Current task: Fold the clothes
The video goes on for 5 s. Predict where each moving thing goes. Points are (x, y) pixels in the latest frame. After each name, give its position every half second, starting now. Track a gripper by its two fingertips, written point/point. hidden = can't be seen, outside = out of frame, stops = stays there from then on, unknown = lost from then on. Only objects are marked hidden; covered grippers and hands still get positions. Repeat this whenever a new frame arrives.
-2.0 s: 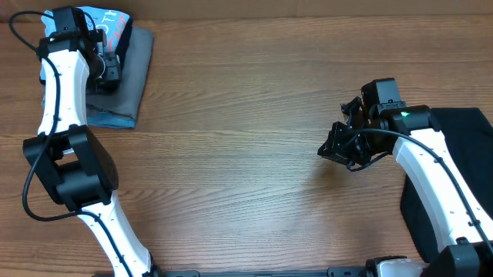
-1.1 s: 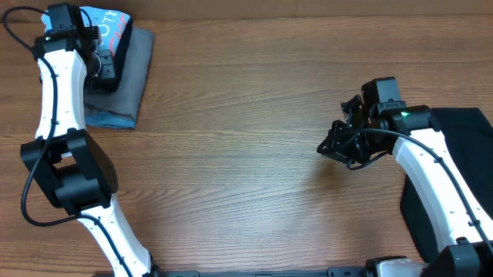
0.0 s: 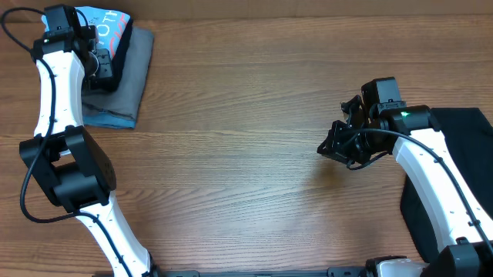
light blue printed T-shirt: (83, 40) (85, 41) (87, 45) (87, 46) (87, 46) (87, 46) (84, 47) (83, 49) stops
robot's left gripper: (97, 74)/(106, 73) (104, 69)/(105, 69) (101, 69)/(116, 64) (60, 85)/(67, 82) (34, 84)/(47, 78) (39, 87)/(62, 79) (40, 86)/(41, 86) outside/(31, 71) (56, 59)/(56, 58) (112, 83)/(112, 83) (100, 69)/(114, 64)
robot's right gripper: (318, 151)/(321, 153) (318, 152)/(322, 154) (318, 151)/(321, 152) (318, 150)/(321, 151) (318, 149)/(321, 151) (318, 149)/(321, 151) (318, 149)/(321, 151) (318, 149)/(321, 150) (317, 146)/(321, 148) (317, 150)/(320, 152) (317, 140)/(321, 142)

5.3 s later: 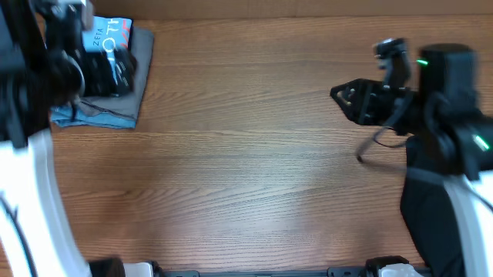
robot's left gripper: (86, 68)/(136, 66) (109, 121)/(162, 123) (105, 124)/(159, 126) (104, 124)/(159, 126) (104, 124)/(159, 126) (104, 124)/(159, 126) (104, 124)/(159, 126) (104, 124)/(159, 126) (54, 99)/(122, 99) (81, 134)/(141, 137) (116, 153)/(164, 157)
robot's right gripper: (332, 94)/(342, 94) (353, 135)/(393, 118) (348, 155)/(387, 142) (355, 132)/(406, 108) (332, 162)/(374, 141) (327, 171)/(365, 154) stops

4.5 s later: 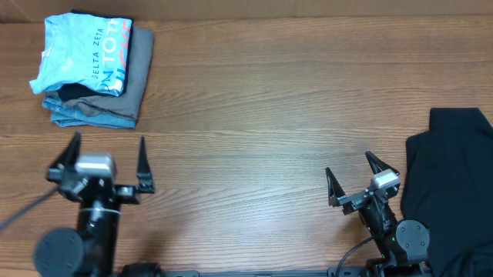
robot's left gripper: (84, 136)/(142, 139) (117, 153)/(165, 156) (131, 161)/(174, 164) stops

